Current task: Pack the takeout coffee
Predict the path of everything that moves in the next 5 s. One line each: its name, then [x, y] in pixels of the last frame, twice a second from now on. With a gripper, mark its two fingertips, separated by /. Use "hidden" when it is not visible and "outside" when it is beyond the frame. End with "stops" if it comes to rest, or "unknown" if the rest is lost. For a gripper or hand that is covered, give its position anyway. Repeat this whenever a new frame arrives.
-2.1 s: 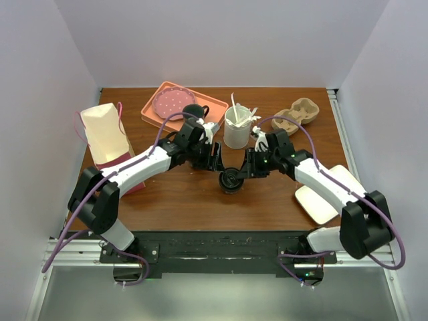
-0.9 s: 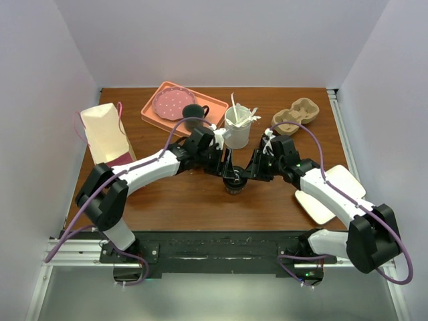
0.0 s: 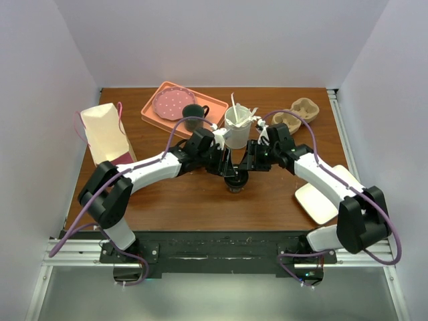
robot's right gripper: [238, 169]/[246, 169] [240, 171]/[245, 171] [239, 171]/[243, 172] [246, 173]/[253, 174] [247, 174]/[252, 176] [247, 174]/[249, 175] [247, 172]/[253, 174] [255, 167]/[260, 169] [253, 175]/[256, 176] stops

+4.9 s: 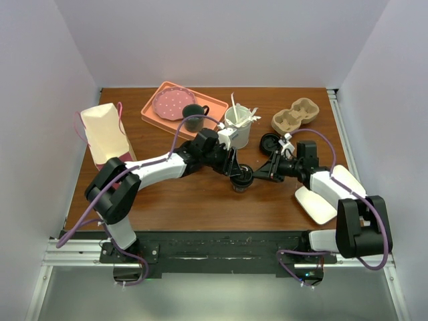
robot's right gripper: [253, 175]/[254, 176] [255, 165]/[258, 167] [253, 168]/[256, 169] [254, 170]/[256, 171] [256, 168]/[259, 170] [258, 179]/[260, 180] [255, 182]/[257, 184] [254, 182]/[257, 183] [253, 181]/[255, 183] [253, 182]/[254, 183] [251, 184]/[252, 185]

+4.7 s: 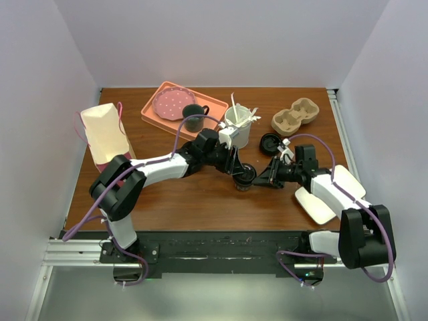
black lidded coffee cup: [244, 177] [241, 175] [238, 175] [232, 173] [231, 162] [239, 160] [251, 169] [263, 184] [266, 202] [268, 221] [268, 231]
robot's left gripper: [235, 171]/[241, 174] [233, 170]/[239, 173] [227, 172]/[234, 174] [223, 177]/[233, 179] [204, 194]/[215, 196] [207, 172]/[218, 175] [212, 157]/[223, 161] [209, 159]/[221, 163] [239, 178]/[249, 188] [256, 197]/[262, 210] [248, 216]/[248, 231]
robot's right gripper: [253, 184]/[254, 185] [250, 182]/[251, 183] [251, 172]/[254, 174] [250, 168]/[255, 170] [248, 164]/[257, 166] [252, 157]/[261, 159] [248, 152]/[261, 151] [253, 162]/[262, 161] [267, 147]/[281, 150] [280, 155]/[295, 162] [282, 159]/[298, 166]

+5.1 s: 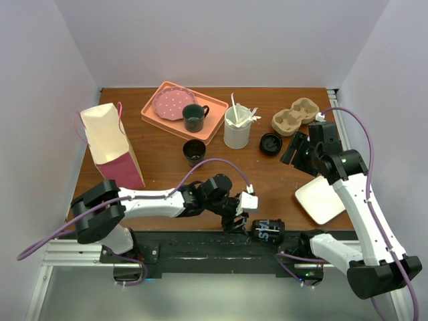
black lidded coffee cup: [268, 231] [268, 231] [269, 231] [270, 231] [255, 216] [250, 208] [251, 208] [251, 207] [250, 207] [251, 204] [254, 197]
robot's left gripper: [248, 216]/[247, 232] [263, 211]/[259, 232] [266, 217]/[262, 238] [266, 217]/[263, 236] [250, 207]/[251, 224] [243, 200]/[247, 216] [243, 200]/[248, 215] [242, 199]/[247, 213] [241, 200]/[246, 214] [243, 197]/[249, 212] [244, 185]/[252, 204]
robot's right gripper: [282, 159]/[298, 166] [284, 157]/[300, 164] [286, 157]/[302, 164] [286, 157]/[303, 164] [281, 178]/[294, 184] [268, 189]/[279, 194] [259, 192]/[272, 195] [257, 197]/[268, 199] [255, 200]/[262, 201] [259, 196]/[263, 197] [261, 184]/[265, 184]

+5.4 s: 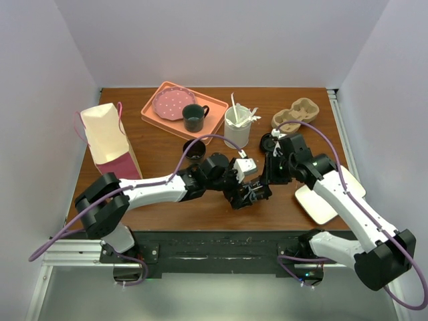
black lidded coffee cup: [255, 191] [259, 179] [254, 182] [249, 191] [248, 196] [252, 194] [254, 193] [254, 193] [253, 192] [251, 192] [249, 191]
robot's left gripper: [243, 183]/[252, 202] [234, 175]/[246, 194] [197, 159]/[217, 166] [172, 157]/[193, 157] [177, 158]/[197, 158] [200, 165]/[214, 167] [230, 182]/[240, 186] [236, 186]/[244, 189] [238, 189]/[245, 192] [235, 192]/[242, 195] [236, 199]/[243, 200]
robot's right gripper: [261, 181]/[266, 181] [265, 170]/[270, 170] [255, 171]/[260, 168] [246, 186]/[250, 183] [237, 198]/[247, 191] [247, 174]/[259, 172] [255, 181]/[270, 182] [255, 187]/[268, 187] [253, 189]/[264, 189] stops

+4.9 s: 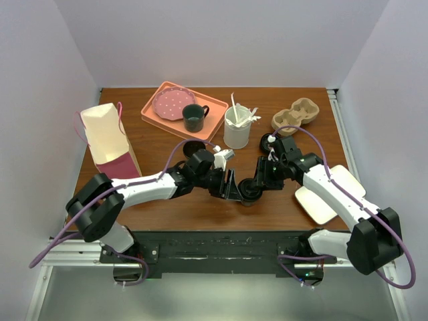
robot's left gripper: [234, 196]/[242, 199] [237, 199]/[243, 201] [238, 199]/[245, 200] [237, 197]/[243, 198] [238, 198]/[241, 198] [237, 198]/[239, 198] [225, 206]/[228, 206] [230, 188]/[235, 188] stops

